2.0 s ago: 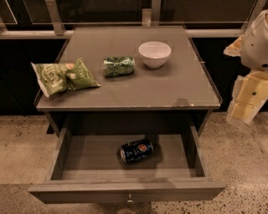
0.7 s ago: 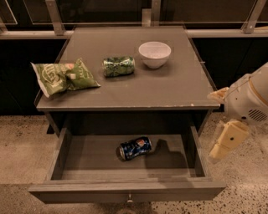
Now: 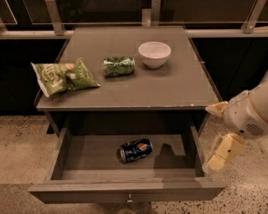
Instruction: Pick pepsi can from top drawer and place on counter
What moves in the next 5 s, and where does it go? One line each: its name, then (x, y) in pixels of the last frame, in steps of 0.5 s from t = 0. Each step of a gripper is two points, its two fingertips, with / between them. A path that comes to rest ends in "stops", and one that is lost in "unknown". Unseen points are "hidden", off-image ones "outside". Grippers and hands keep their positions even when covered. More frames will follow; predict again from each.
robot gripper with yellow fingers: (206, 171)/(206, 109) (196, 187)/(201, 131) (187, 190)/(194, 139) (179, 186)/(186, 139) (169, 178)/(176, 134) (159, 167)/(167, 125) (152, 161)/(160, 120) (153, 166)/(166, 123) (151, 170)/(167, 126) (149, 171)/(164, 127) (142, 174)/(157, 129)

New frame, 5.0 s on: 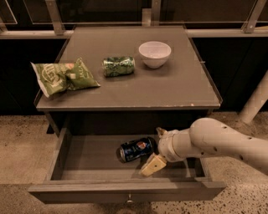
blue pepsi can: (136, 150) (136, 150) (136, 150) (135, 150) (133, 149) (115, 157) (108, 156) stops
robot gripper with yellow fingers: (142, 174)/(157, 129) (137, 175)/(151, 131) (130, 176)/(145, 132) (125, 176)/(140, 132) (123, 174)/(139, 131) (123, 165)/(130, 146) (125, 159)/(126, 156) (125, 159)/(126, 156) (125, 159)/(126, 156) (123, 163)/(127, 151) (123, 173)/(133, 140)

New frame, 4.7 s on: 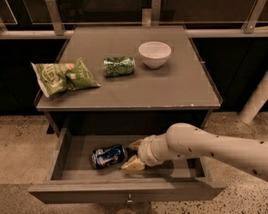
robot gripper with yellow fingers: (122, 168)/(129, 147) (124, 175)/(135, 137) (118, 178)/(131, 133) (109, 177)/(121, 131) (100, 177)/(112, 129) (101, 177)/(112, 129) (101, 176)/(110, 133) (101, 172)/(108, 139) (101, 166)/(105, 145) (101, 166)/(105, 146) (107, 164)/(111, 144)

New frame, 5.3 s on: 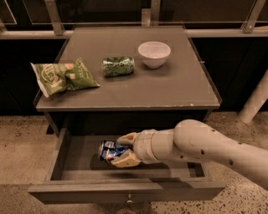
blue pepsi can: (117, 153) (126, 146) (131, 132) (136, 113) (145, 93) (152, 79) (157, 75) (156, 76) (155, 78) (156, 79) (159, 84)
robot gripper with yellow fingers: (112, 163)/(117, 141) (120, 156)/(127, 133) (126, 142)/(133, 118) (130, 125)/(138, 99) (140, 104)/(148, 79) (146, 89)/(155, 67) (150, 83)/(160, 64) (149, 84)/(159, 65) (148, 86)/(158, 67) (148, 87)/(161, 63) (146, 93)/(171, 54)

